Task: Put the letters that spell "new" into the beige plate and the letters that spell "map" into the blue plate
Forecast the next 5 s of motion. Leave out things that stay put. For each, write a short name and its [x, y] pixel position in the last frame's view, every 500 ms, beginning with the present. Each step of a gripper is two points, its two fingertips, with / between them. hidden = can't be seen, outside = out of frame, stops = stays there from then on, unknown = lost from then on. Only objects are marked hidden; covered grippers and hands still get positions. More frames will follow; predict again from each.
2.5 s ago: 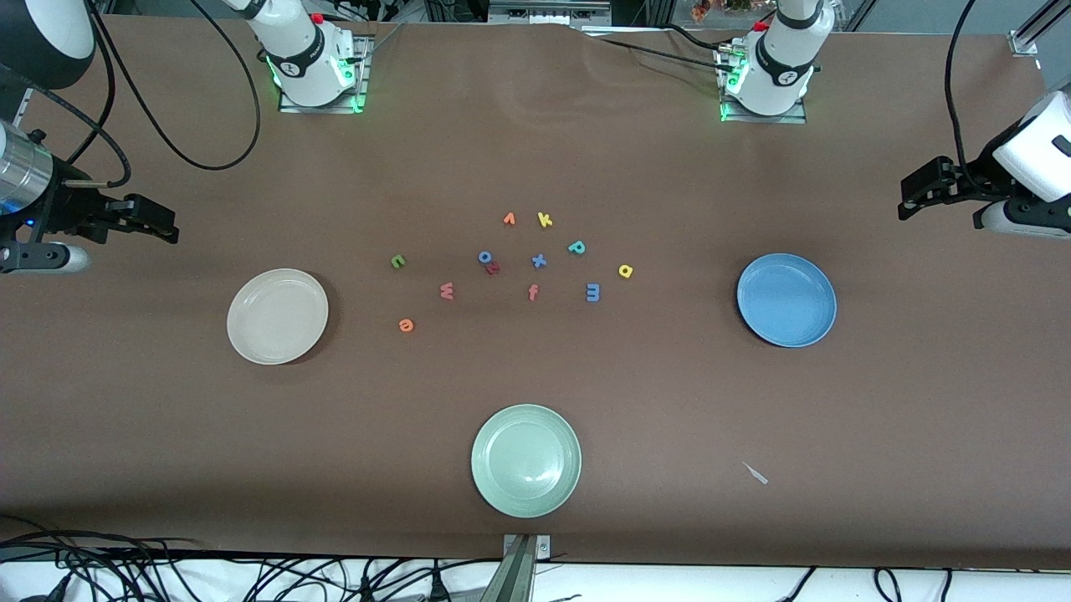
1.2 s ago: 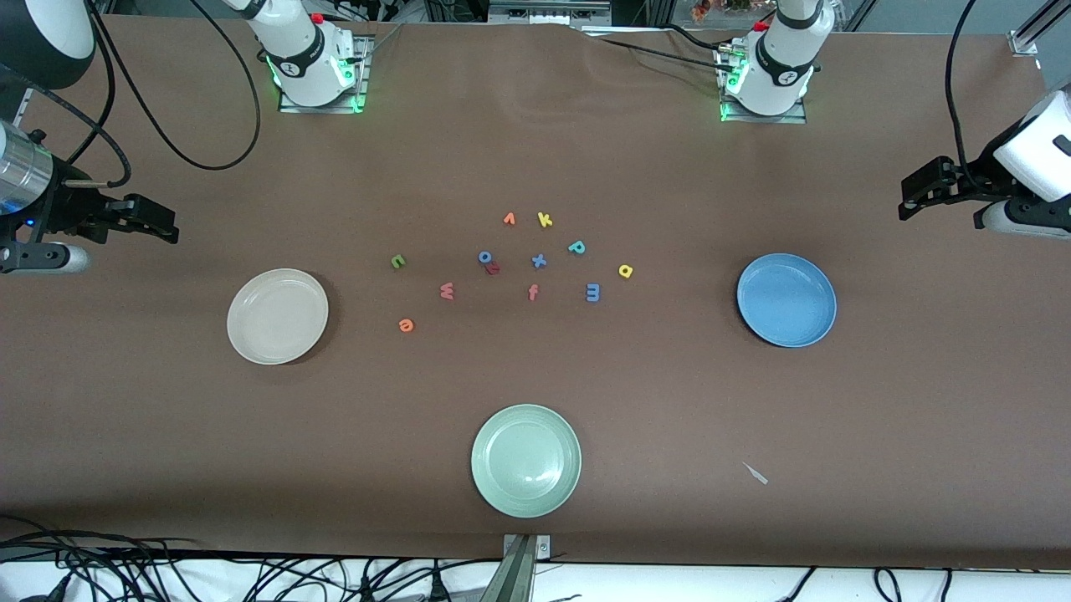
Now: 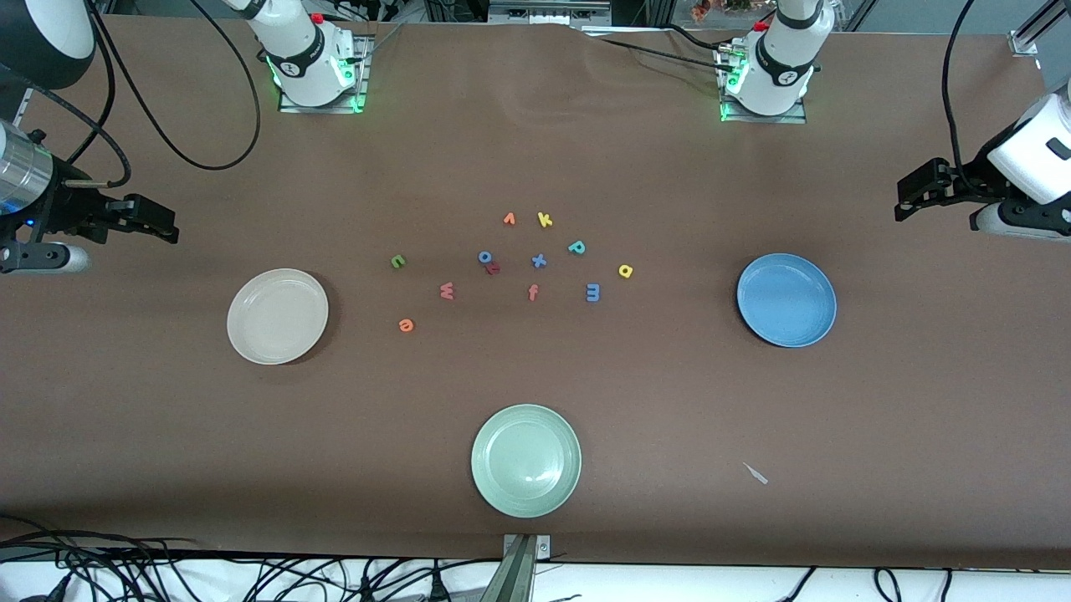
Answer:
robot's left gripper: [897, 215]/[966, 224] [897, 215]/[965, 224] [891, 214]/[959, 224] [890, 214]/[959, 224] [832, 236]/[894, 249] [747, 282]/[802, 294] [664, 301]/[713, 308] [598, 307]/[644, 310] [585, 303]/[629, 306] [569, 287]/[611, 291] [571, 285]/[612, 288]
robot's right gripper: [110, 237]/[174, 237] [110, 237]/[174, 237] [110, 237]/[174, 237] [133, 245]/[195, 243] [239, 275]/[294, 267] [303, 292]/[352, 281] [337, 286]/[382, 276] [360, 270]/[401, 258] [368, 267]/[408, 254] [374, 269]/[413, 256] [378, 271]/[412, 258]

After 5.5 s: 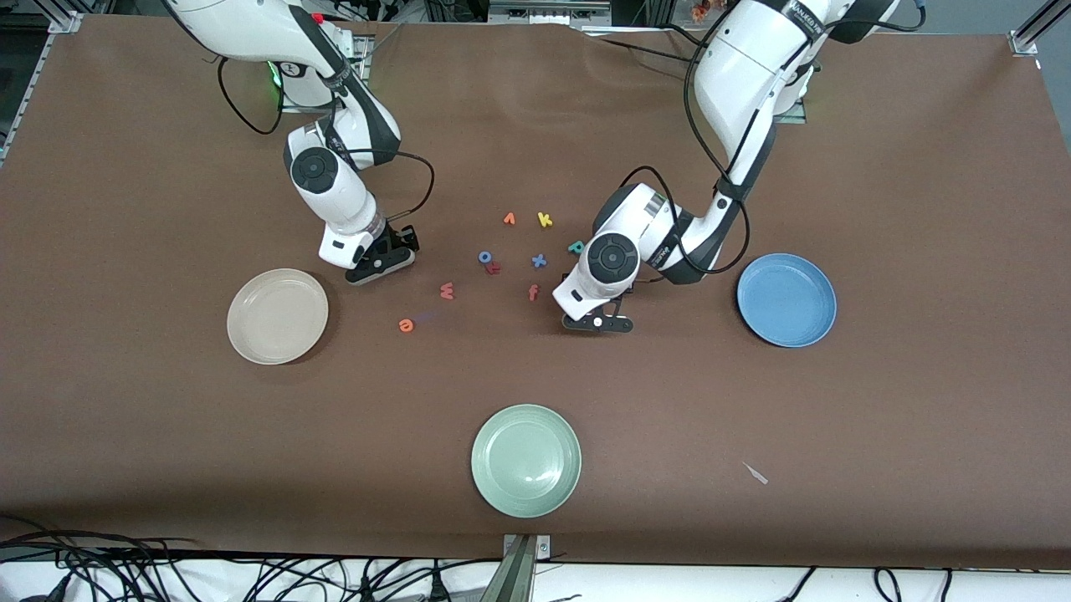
robot's left gripper: [583, 287]/[599, 289] [595, 292]/[607, 293] [675, 298]/[688, 301] [746, 300]/[759, 305] [796, 296]/[806, 303] [801, 304]/[811, 311] [794, 307]/[806, 315] [796, 298]/[831, 322] [758, 285]/[799, 306] [705, 280]/[753, 281] [668, 284]/[712, 269]
robot's right gripper: [384, 272]/[410, 261] [386, 271]/[406, 262] [389, 270]/[403, 264] [390, 270]/[401, 265] [366, 278]/[377, 274] [305, 310]/[317, 307] [288, 327]/[316, 321] [306, 328]/[352, 321] [354, 323]/[398, 321] [370, 328]/[413, 326] [382, 325]/[419, 323]

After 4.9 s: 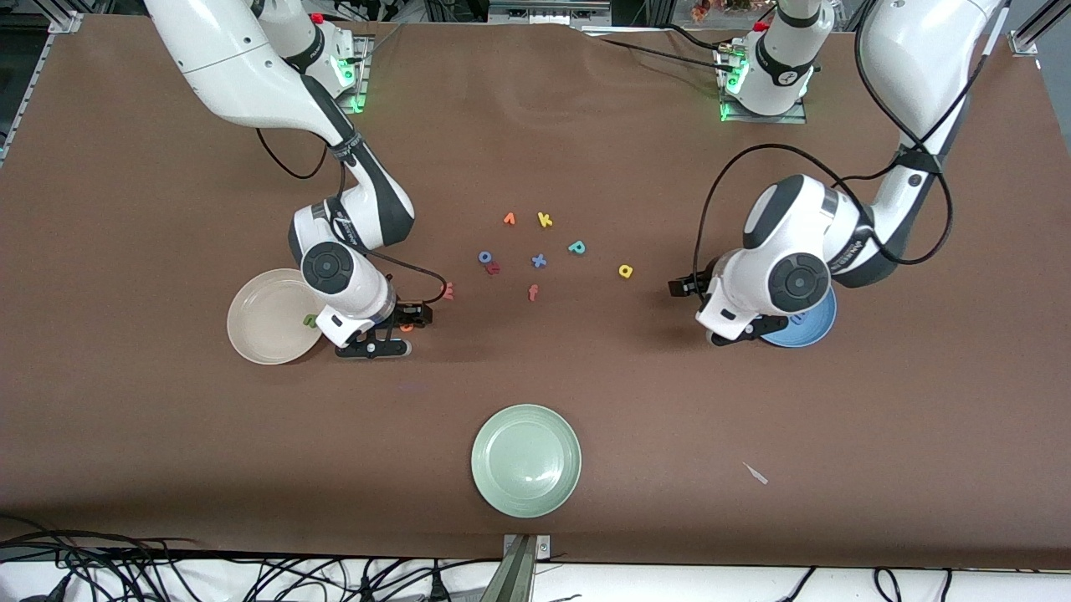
orange letter e: [407, 324] [407, 324] [407, 324] [407, 324] [407, 324] hidden hidden hidden hidden [296, 306] [296, 306]
robot's left gripper: [679, 282]/[724, 270] [642, 286]/[681, 265] [620, 291]/[652, 265] [606, 288]/[632, 258] [607, 284]/[628, 258] [611, 279]/[623, 264] [616, 278]/[623, 269] [651, 276]/[659, 267] [712, 284]/[723, 277] [776, 295]/[789, 291] [785, 294]/[797, 292]
robot's right gripper: [378, 325]/[420, 323] [387, 324]/[416, 324] [392, 326]/[415, 325] [397, 327]/[412, 327] [398, 328]/[411, 328] [367, 326]/[382, 324] [314, 319]/[329, 316] [292, 319]/[308, 314] [320, 312]/[363, 303] [376, 298]/[420, 297] [414, 293]/[455, 296]

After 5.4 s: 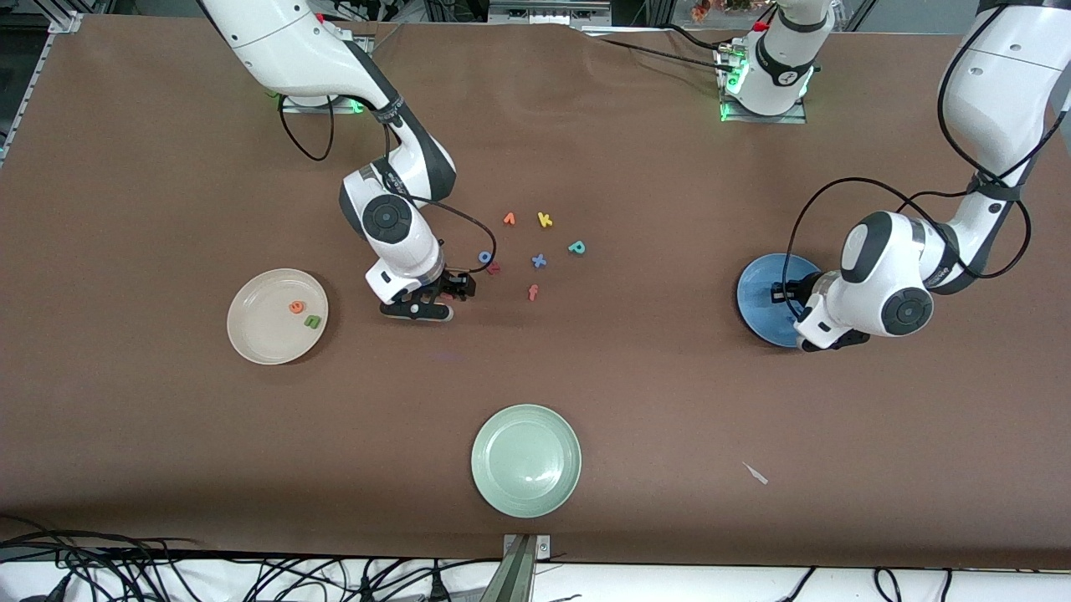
pink letter w: [447, 291] [447, 291] hidden hidden hidden hidden hidden hidden [301, 318] stops
robot's left gripper: [776, 286]/[787, 284] [768, 287]/[799, 281] [761, 286]/[806, 280] [695, 270]/[740, 256] [621, 236]/[668, 230] [573, 218]/[618, 223] [566, 223]/[605, 242] [562, 235]/[595, 259] stops
robot's right gripper: [422, 293]/[463, 297] [436, 296]/[454, 298] [440, 298]/[452, 300] [389, 311]/[402, 311] [313, 320]/[326, 318] [280, 318]/[306, 314] [293, 314]/[340, 306] [318, 302]/[367, 297] [300, 288]/[352, 283] [224, 239]/[282, 234] [155, 200]/[216, 199]

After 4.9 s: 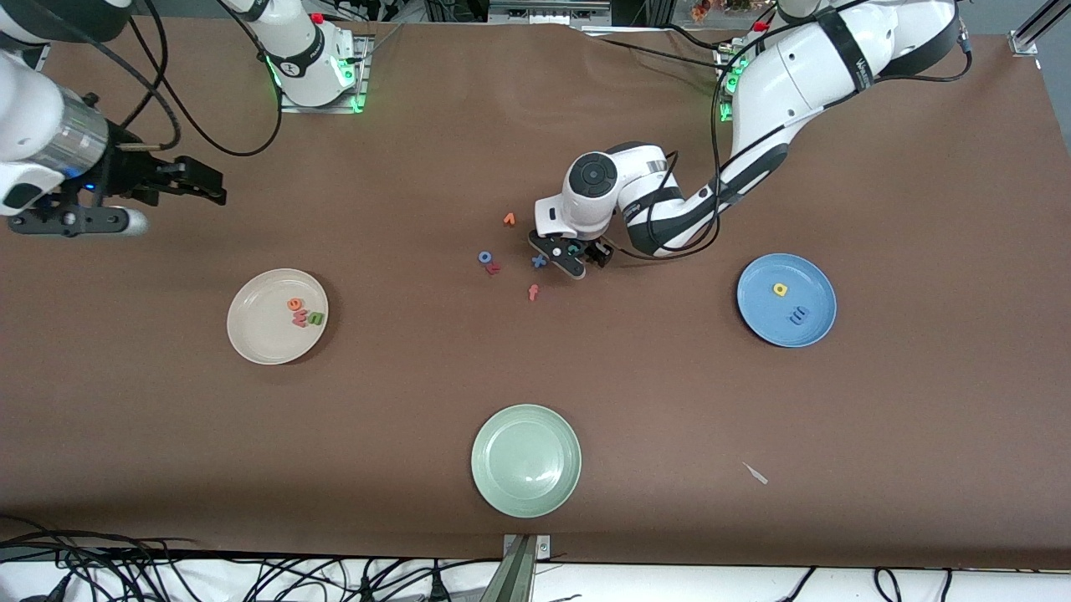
teal letter p: [577, 247] hidden hidden hidden hidden hidden hidden hidden [782, 296] stops
robot's left gripper: [565, 239]/[588, 257] [565, 237]/[588, 256] [573, 239]/[584, 247] [602, 239]/[613, 248] [696, 277]/[708, 286] [785, 297]/[797, 308] [790, 294]/[801, 303] [792, 291]/[826, 318] [840, 275]/[882, 306] [897, 271]/[955, 300] [934, 263]/[1005, 283]
robot's right gripper: [162, 201]/[223, 199] [137, 199]/[198, 200] stops

